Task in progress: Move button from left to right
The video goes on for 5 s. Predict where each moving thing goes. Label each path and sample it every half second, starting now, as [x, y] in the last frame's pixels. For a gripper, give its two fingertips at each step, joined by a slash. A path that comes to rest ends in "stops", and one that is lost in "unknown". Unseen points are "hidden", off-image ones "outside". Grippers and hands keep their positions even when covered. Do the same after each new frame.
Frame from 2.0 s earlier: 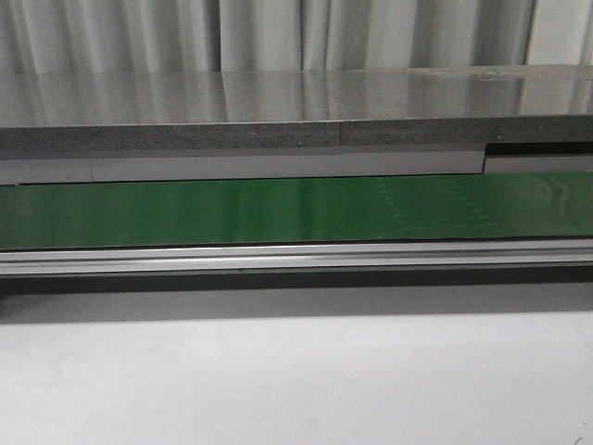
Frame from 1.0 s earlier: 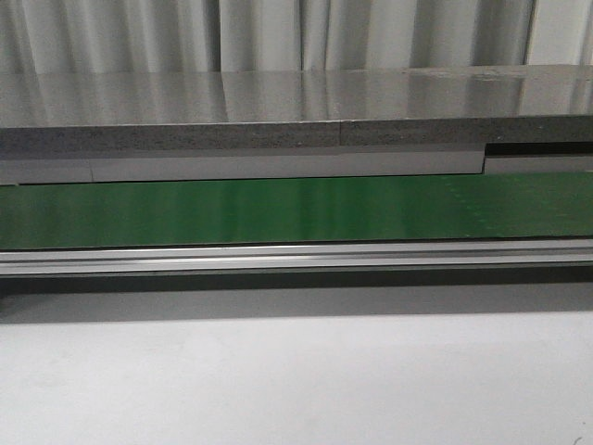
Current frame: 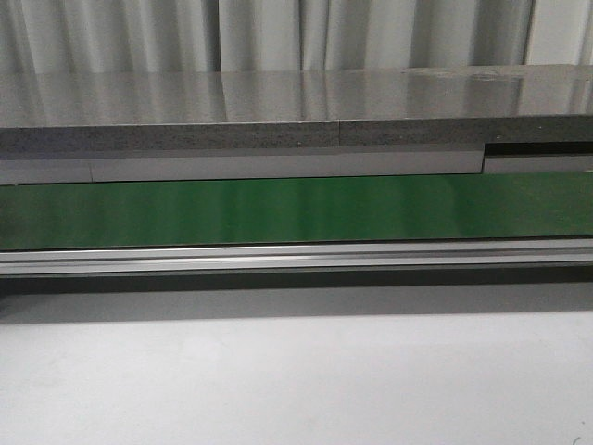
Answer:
black push button with yellow cap: hidden [7, 197] [21, 203] [52, 203] [95, 202] [140, 201] [186, 200] [232, 199] [274, 198] [317, 197] [361, 196]
robot's right gripper: outside outside outside outside outside outside outside outside outside outside [562, 65]/outside

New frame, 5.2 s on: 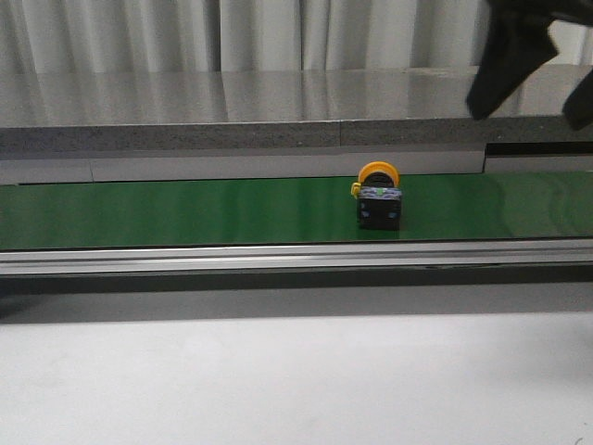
black push button with yellow cap: [378, 196] [423, 195] [454, 197] [550, 113] hidden hidden hidden hidden hidden hidden hidden
robot's right gripper: [479, 115]/[559, 123] [399, 163]/[464, 167] [418, 213]/[454, 211] [510, 132]/[553, 128] outside outside outside outside outside outside outside

